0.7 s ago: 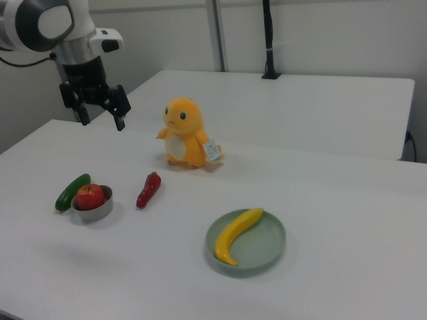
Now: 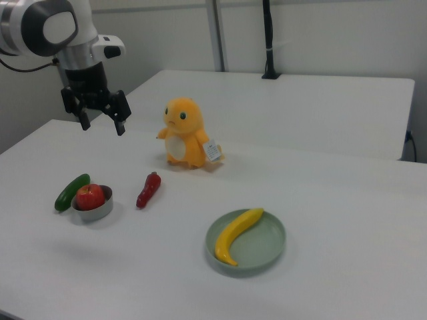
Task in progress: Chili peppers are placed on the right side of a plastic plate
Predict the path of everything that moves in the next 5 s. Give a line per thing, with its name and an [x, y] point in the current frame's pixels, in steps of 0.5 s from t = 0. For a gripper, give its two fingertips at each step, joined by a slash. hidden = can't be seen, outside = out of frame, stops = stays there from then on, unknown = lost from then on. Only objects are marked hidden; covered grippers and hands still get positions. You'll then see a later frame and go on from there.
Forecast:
red chili pepper: [149, 190] [149, 190] [149, 190] [149, 190] [148, 190] [147, 190] [146, 187] [145, 174] [166, 156] [198, 145] [243, 182]
gripper: [121, 133]/[89, 129] [127, 130]/[96, 127] [142, 137]/[114, 134] [157, 158]/[132, 155] [160, 173]/[135, 170] [160, 185]/[136, 183] [152, 187]/[142, 186] [152, 177]/[142, 177] [168, 142]/[158, 141] [208, 138]/[196, 136] [269, 183]/[254, 182]

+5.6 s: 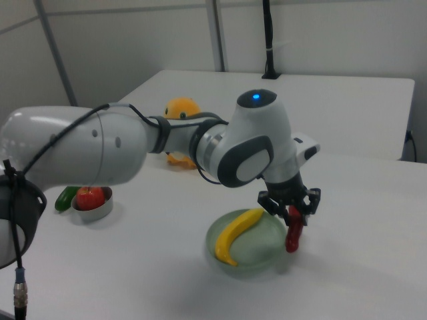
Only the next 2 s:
red chili pepper: [295, 225] [297, 233] [300, 241] [302, 245] [302, 245]
gripper: [307, 223]/[292, 223] [312, 237]/[297, 238] [324, 229]/[287, 231] [288, 161]/[251, 158] [197, 125]/[165, 118]

